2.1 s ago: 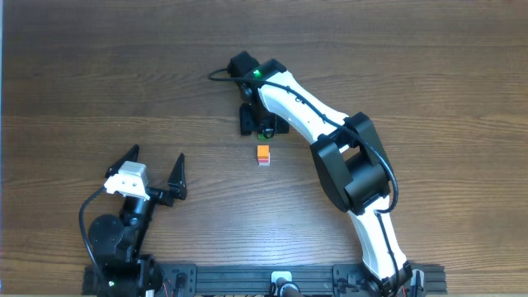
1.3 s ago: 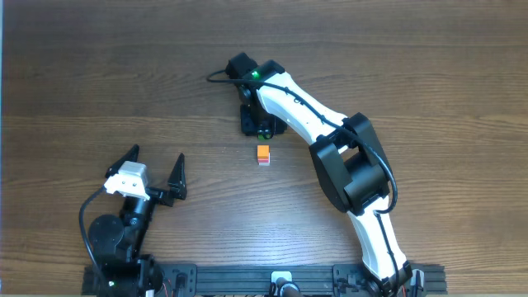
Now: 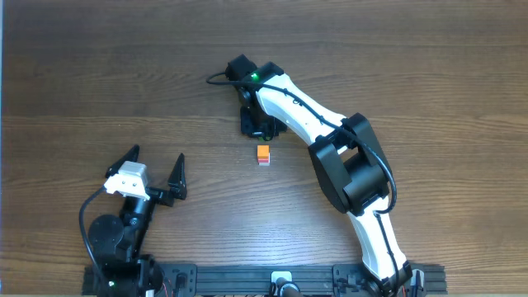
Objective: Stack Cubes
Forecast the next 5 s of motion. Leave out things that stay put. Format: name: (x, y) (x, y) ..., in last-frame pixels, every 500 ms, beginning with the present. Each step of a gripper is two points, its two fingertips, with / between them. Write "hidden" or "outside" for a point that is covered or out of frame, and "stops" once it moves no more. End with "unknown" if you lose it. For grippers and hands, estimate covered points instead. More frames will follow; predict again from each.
green cube: (263, 134) (263, 134) (264, 130) (265, 127) (258, 139) (257, 147) (258, 151) (262, 150) stops
robot's right gripper: (261, 134)/(267, 134) (262, 136)/(269, 136) (261, 120)/(268, 120) (264, 123)/(271, 122) (256, 135)/(264, 133) (256, 146)/(264, 145) (256, 150)/(264, 149) (259, 149)/(267, 148) stops

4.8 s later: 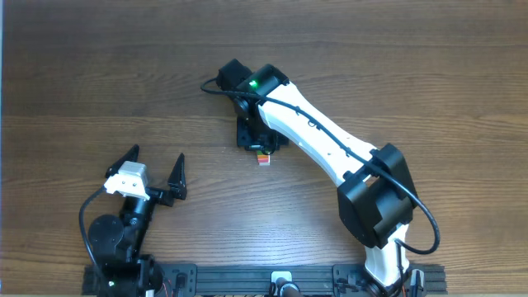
robot's right gripper: (259, 147)/(267, 147) (260, 148)/(267, 148) (259, 147)/(267, 147) (259, 146)/(267, 146) (260, 148)/(268, 148) (250, 148)/(280, 147) (246, 149)/(285, 147) (242, 106)/(283, 104) (246, 111)/(283, 107) (246, 115)/(280, 111) (252, 111)/(282, 109)

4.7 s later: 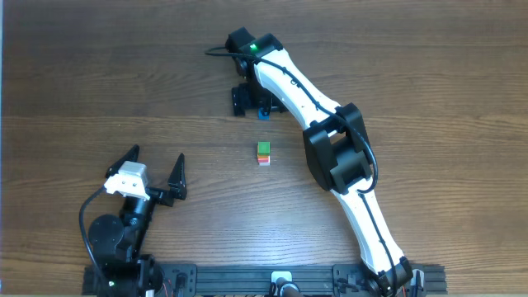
blue cube: (263, 113) (263, 113) (263, 113) (263, 113) (263, 113) (263, 113) (263, 111) (264, 108) (267, 113) (264, 134) (263, 144)
robot's right gripper: (247, 114)/(280, 110) (253, 111)/(282, 109) (255, 110)/(280, 109) (258, 111)/(276, 110) (258, 113)/(274, 113) (264, 113)/(268, 113) (263, 114)/(268, 114) (264, 108)/(269, 108) (269, 111)/(276, 111) (261, 135)/(268, 134) (261, 143)/(269, 143)

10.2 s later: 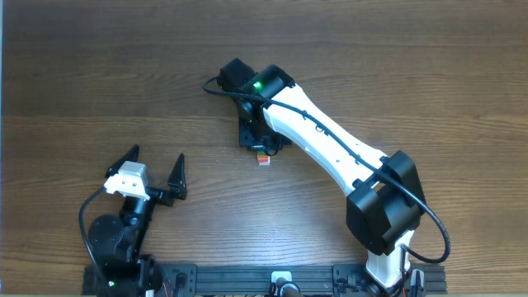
robot's right gripper: (262, 145)/(269, 145) (261, 145)/(269, 145) (258, 146)/(272, 145) (244, 147)/(284, 145) (244, 146)/(284, 143) (250, 101)/(294, 93) (340, 81)/(395, 79) (376, 105)/(428, 106) (367, 136)/(415, 134) (372, 148)/(420, 147) (365, 148)/(411, 147)

